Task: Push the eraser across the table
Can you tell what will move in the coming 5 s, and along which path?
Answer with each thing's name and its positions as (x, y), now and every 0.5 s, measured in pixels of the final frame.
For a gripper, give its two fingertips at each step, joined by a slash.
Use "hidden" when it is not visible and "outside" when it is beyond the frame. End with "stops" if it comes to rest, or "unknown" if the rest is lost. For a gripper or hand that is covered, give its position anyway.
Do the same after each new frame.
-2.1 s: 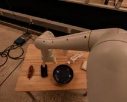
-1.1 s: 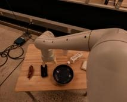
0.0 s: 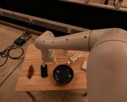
black eraser: (44, 71) (44, 71) (44, 71) (44, 71) (44, 71) (44, 71) (44, 71) (43, 70) (41, 67) (43, 65) (46, 64)
robot's right gripper: (45, 67)/(57, 66) (43, 70)/(56, 68) (38, 79)/(50, 74) (38, 83)/(50, 79) (37, 85)/(48, 81) (36, 81)/(47, 78) (37, 81)/(47, 78) (37, 79)/(47, 76) (38, 73)/(48, 71) (39, 70)/(49, 67) (41, 64)/(51, 62)

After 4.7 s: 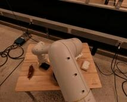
black eraser: (45, 65) (47, 64) (47, 64) (47, 64) (47, 64) (47, 64) (47, 64) (47, 63) (44, 61) (39, 57) (35, 53)
robot's right gripper: (40, 68)/(50, 65) (42, 62)/(51, 59) (42, 58)/(51, 55) (40, 64)/(50, 63) (40, 70)/(51, 69) (39, 74)/(50, 73) (40, 73)/(50, 72) (39, 70)/(49, 70) (38, 67)/(48, 66) (35, 64)/(45, 63) (34, 60)/(43, 59)

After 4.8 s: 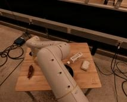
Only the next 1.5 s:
black eraser: (35, 54) (34, 52) (34, 51) (33, 49)
robot's right gripper: (34, 62)/(43, 60) (33, 59)/(42, 57) stops

